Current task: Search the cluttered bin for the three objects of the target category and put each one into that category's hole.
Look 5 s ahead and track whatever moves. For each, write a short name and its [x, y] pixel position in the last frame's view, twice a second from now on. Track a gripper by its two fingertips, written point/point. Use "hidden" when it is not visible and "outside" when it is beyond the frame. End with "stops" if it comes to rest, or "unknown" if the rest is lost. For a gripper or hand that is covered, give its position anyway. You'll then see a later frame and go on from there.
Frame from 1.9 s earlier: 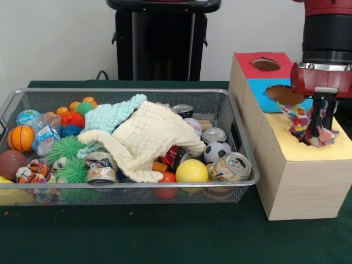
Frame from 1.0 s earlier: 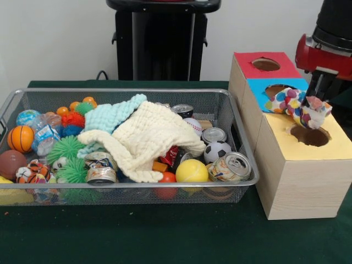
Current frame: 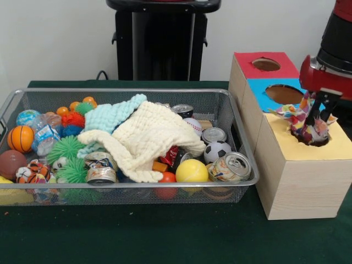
colorful polka-dot cloth: [305, 122] [304, 127] [304, 129] [305, 129] [306, 133] [307, 136] [308, 140] [309, 143] stops
robot gripper: [306, 128]/[316, 131] [309, 139]/[318, 141] [310, 140]/[318, 143] [310, 141]/[319, 144] [310, 146]/[319, 148] [310, 151]/[318, 154] [309, 157]/[318, 159] [310, 160]/[319, 162] stops

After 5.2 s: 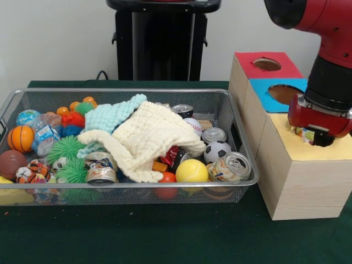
colorful polka-dot cloth: [310, 144] [310, 144] [310, 144] [309, 144] [309, 143] [307, 141] [305, 140] [304, 133] [304, 127] [304, 128] [303, 133]
three-hole sorting box with red, blue and yellow tops: [293, 136] [293, 136] [293, 136] [293, 136] [293, 136] [292, 136] [291, 134] [290, 130] [291, 127] [291, 128] [290, 131]
robot gripper: [309, 162]/[321, 164] [309, 162]/[321, 164] [309, 162]/[321, 164] [309, 161]/[321, 163] [308, 158]/[321, 161] [306, 155]/[319, 158] [304, 154]/[317, 156] [303, 147]/[316, 150] [303, 141]/[316, 145] [303, 142]/[316, 145] [300, 142]/[311, 144]

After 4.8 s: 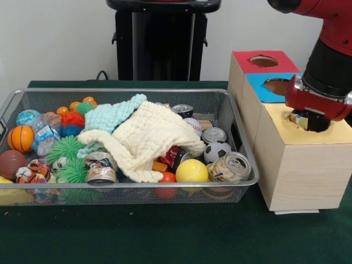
colorful polka-dot cloth: [304, 129] [301, 139] [301, 138] [304, 134] stops
three-hole sorting box with red, blue and yellow tops: [290, 128] [289, 136] stops
robot gripper: [303, 143]/[315, 146] [297, 140]/[305, 142] [298, 138]/[306, 141] [304, 118]/[313, 121] [312, 101]/[320, 104] [315, 92]/[324, 96] [316, 89]/[324, 92] [317, 87]/[326, 90] [314, 86]/[323, 90] [300, 88]/[309, 91] [257, 88]/[265, 90]

